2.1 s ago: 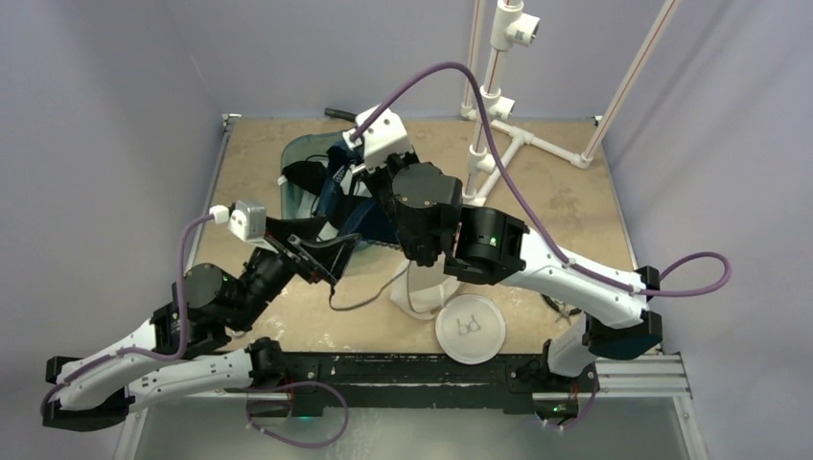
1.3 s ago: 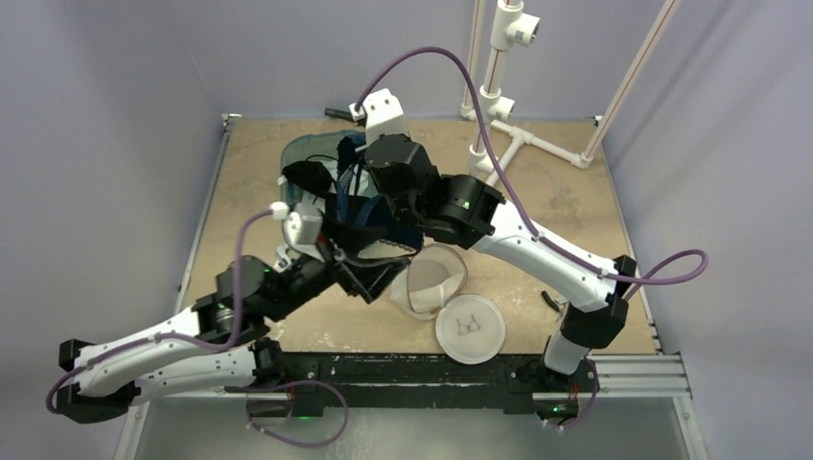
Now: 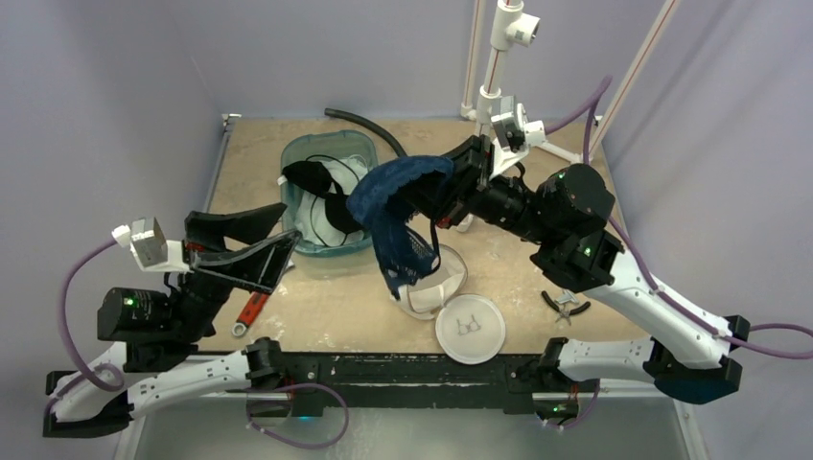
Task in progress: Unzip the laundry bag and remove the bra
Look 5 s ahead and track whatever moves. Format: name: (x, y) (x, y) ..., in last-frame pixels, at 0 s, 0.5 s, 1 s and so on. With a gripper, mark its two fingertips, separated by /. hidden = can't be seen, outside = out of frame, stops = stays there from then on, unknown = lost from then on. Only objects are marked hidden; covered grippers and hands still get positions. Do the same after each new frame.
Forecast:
navy blue lace bra: (396, 216) (396, 264) (389, 224) (393, 172) (396, 167) (397, 164) (399, 173) (383, 199) (359, 218) (346, 224) (352, 209)
robot's left gripper: (288, 203)/(302, 229) (358, 212)/(378, 248) (337, 201)/(361, 227) (330, 210)/(362, 223) (383, 214)/(420, 230) (397, 206)/(424, 217) (405, 208)/(411, 210) (370, 223)/(372, 224) (341, 257)/(343, 258) (338, 217)/(341, 217) (331, 206)/(334, 207)
robot's right gripper: (384, 174)/(385, 174) (371, 225)/(371, 225) (377, 161)/(378, 161) (400, 120)/(401, 120) (409, 125)/(410, 125) (399, 129)/(399, 129) (397, 131)/(397, 131) (383, 156)/(383, 155) (346, 178)/(362, 168) (358, 191)/(380, 177) (404, 223)/(416, 189)

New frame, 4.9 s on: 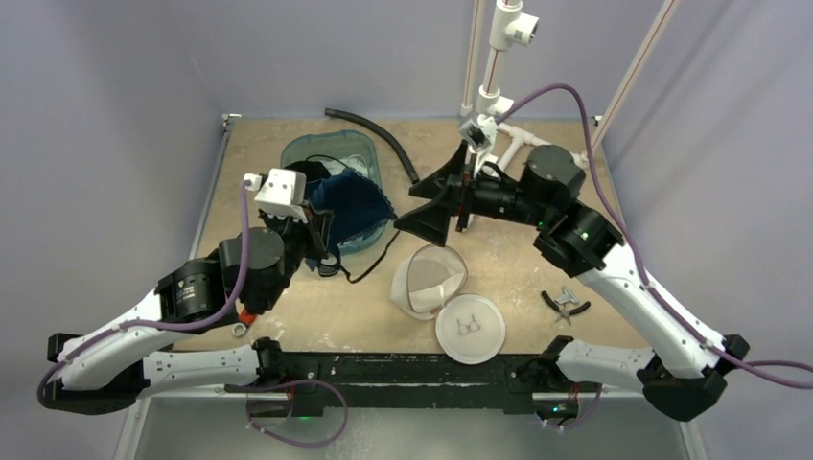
navy blue lace bra: (348, 212) (343, 158) (345, 163) (348, 169) (344, 196) stops
robot's left gripper: (332, 209)/(335, 210) (322, 159)/(324, 159) (328, 131)/(329, 131) (340, 183)/(341, 182) (330, 208)/(332, 206) (304, 215)/(328, 206) (299, 185)/(325, 173) (356, 197)/(374, 192) (327, 214)/(346, 210) (313, 174)/(343, 167) (279, 188)/(314, 177)
robot's right gripper: (397, 219)/(410, 189) (437, 252)/(448, 210) (445, 280)/(457, 242) (442, 283)/(455, 247) (439, 282)/(452, 247) (437, 282)/(450, 247) (435, 278)/(450, 245) (438, 271)/(457, 244) (441, 267)/(462, 241) (459, 253)/(486, 233) (511, 219)/(543, 221)

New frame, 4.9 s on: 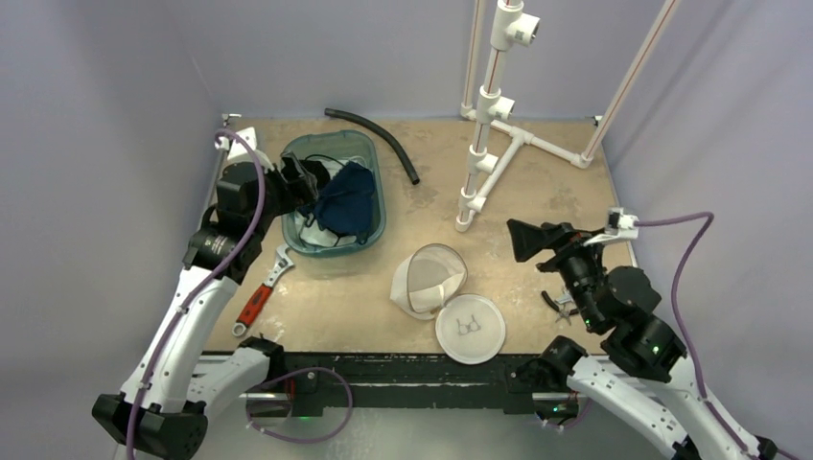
robot's left gripper: (279, 188)/(313, 177) (269, 206)/(303, 194) (262, 217)/(297, 204) (267, 222)/(306, 211) (294, 233)/(328, 223) (282, 231)/(312, 219) (263, 212)/(299, 197) (289, 196)/(316, 186) (309, 186)/(331, 177) (305, 169)/(334, 158) (338, 204)/(376, 204)
robot's right gripper: (512, 218)/(543, 221) (528, 207)/(557, 217) (511, 213)/(542, 216) (509, 227)/(540, 227) (461, 239)/(492, 234) (461, 248)/(491, 244) (463, 255)/(492, 259) (470, 252)/(498, 255) (469, 253)/(499, 254) (468, 250)/(499, 251) (462, 262)/(490, 265)

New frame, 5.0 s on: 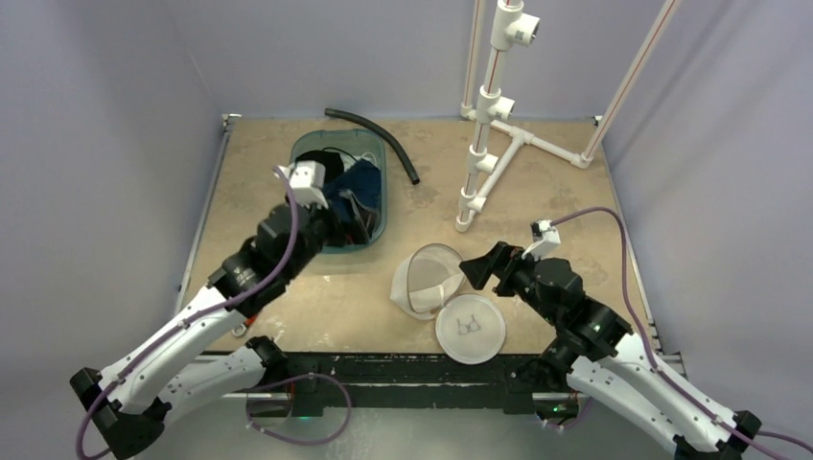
white mesh laundry bag: (448, 304) (448, 304) (448, 305) (426, 301) (412, 299) (412, 299) (412, 299) (414, 297) (417, 295) (415, 289) (413, 283)
robot's left gripper: (341, 211)/(378, 212) (389, 282)/(423, 293) (396, 285)/(402, 286) (370, 264)/(372, 264) (344, 271)/(380, 268) (364, 297)/(402, 306) (381, 344)/(412, 351) (407, 344)/(419, 344) (419, 336)/(420, 336) (418, 325)/(419, 324) (420, 306)/(421, 306)
robot's right gripper: (462, 263)/(490, 266) (462, 272)/(486, 281) (463, 277)/(487, 287) (460, 287)/(486, 297) (452, 307)/(473, 314) (456, 295)/(479, 306) (457, 285)/(479, 296) (460, 286)/(481, 296) (457, 290)/(479, 300) (461, 291)/(481, 303) (459, 299)/(475, 317)

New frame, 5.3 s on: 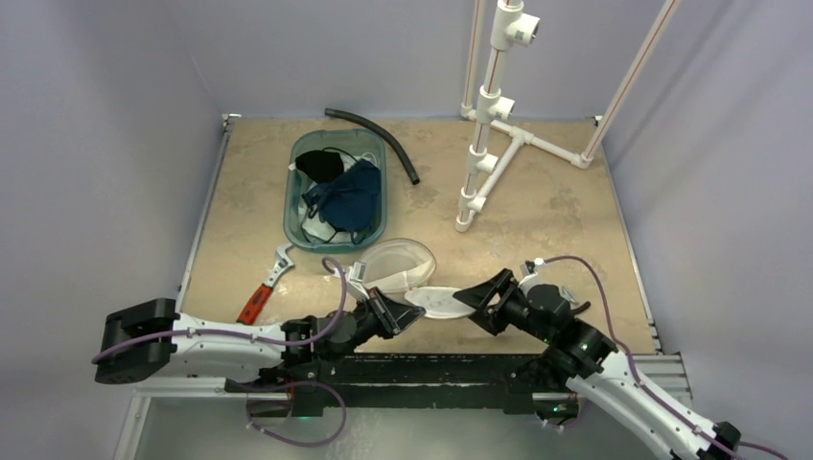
white mesh laundry bag: (412, 278) (424, 273) (424, 266) (423, 268) (423, 269) (424, 272) (412, 265) (410, 269) stops
robot's left gripper: (423, 308)/(423, 308) (428, 313)/(445, 317) (419, 303)/(445, 320) (425, 290)/(448, 321) (441, 283)/(455, 303) (447, 283)/(448, 284) (405, 258)/(407, 258) (405, 274)/(406, 274) (392, 271)/(401, 269) (376, 259)/(390, 258) (371, 278)/(387, 279)
robot's right gripper: (454, 295)/(463, 311) (456, 288)/(456, 288) (462, 269)/(462, 269) (460, 270)/(460, 270) (456, 272)/(456, 272) (448, 263)/(464, 272) (466, 248)/(484, 256) (453, 262)/(472, 262) (447, 274)/(466, 272) (445, 279)/(464, 277) (443, 290)/(461, 290)

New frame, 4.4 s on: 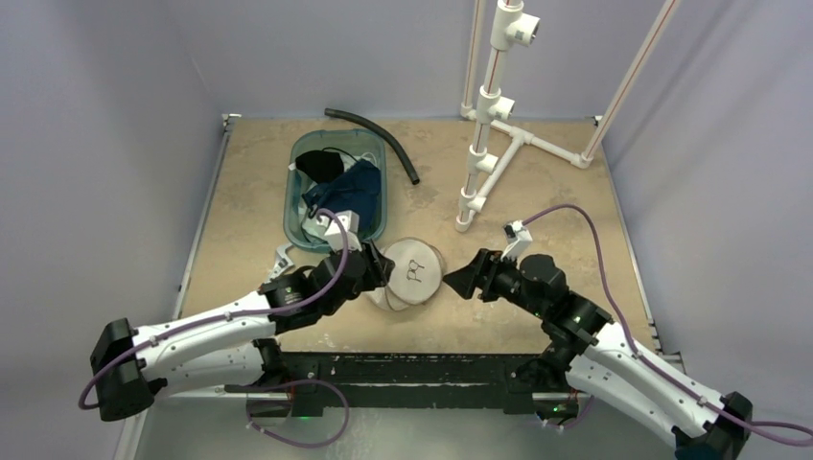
robot's left gripper: (378, 263)/(392, 262) (372, 273)/(388, 274) (376, 289)/(392, 290) (375, 290)/(391, 291) (375, 289)/(391, 290) (373, 287)/(389, 288) (374, 288)/(389, 288) (373, 288)/(388, 289) (359, 274)/(377, 275) (327, 253)/(350, 252) (317, 255)/(342, 253)
robot's right gripper: (445, 277)/(464, 275) (444, 289)/(463, 289) (434, 287)/(453, 291) (427, 275)/(445, 281) (428, 279)/(431, 280) (455, 251)/(455, 251) (450, 266)/(451, 266) (447, 256)/(463, 258) (456, 263)/(469, 257) (478, 243)/(499, 236) (482, 238)/(505, 239)

